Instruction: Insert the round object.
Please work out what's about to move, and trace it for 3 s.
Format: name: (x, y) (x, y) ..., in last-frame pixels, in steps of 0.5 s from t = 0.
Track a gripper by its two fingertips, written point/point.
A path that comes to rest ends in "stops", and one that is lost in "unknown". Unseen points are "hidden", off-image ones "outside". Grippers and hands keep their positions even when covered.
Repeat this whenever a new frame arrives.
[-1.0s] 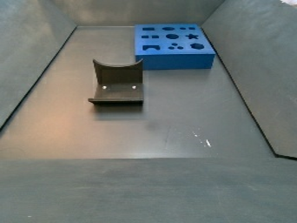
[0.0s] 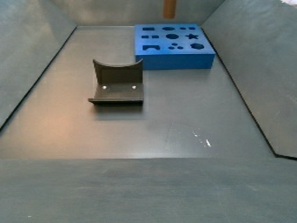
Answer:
brown cylinder: (170, 1) (173, 9) (175, 16) (173, 20) (171, 21) (171, 24) (170, 26)
robot gripper: outside (168, 8)/(184, 8) (168, 13)/(184, 13) (165, 17)/(182, 16) (163, 18)/(180, 18) (163, 21)/(179, 21) (162, 24)/(179, 23)

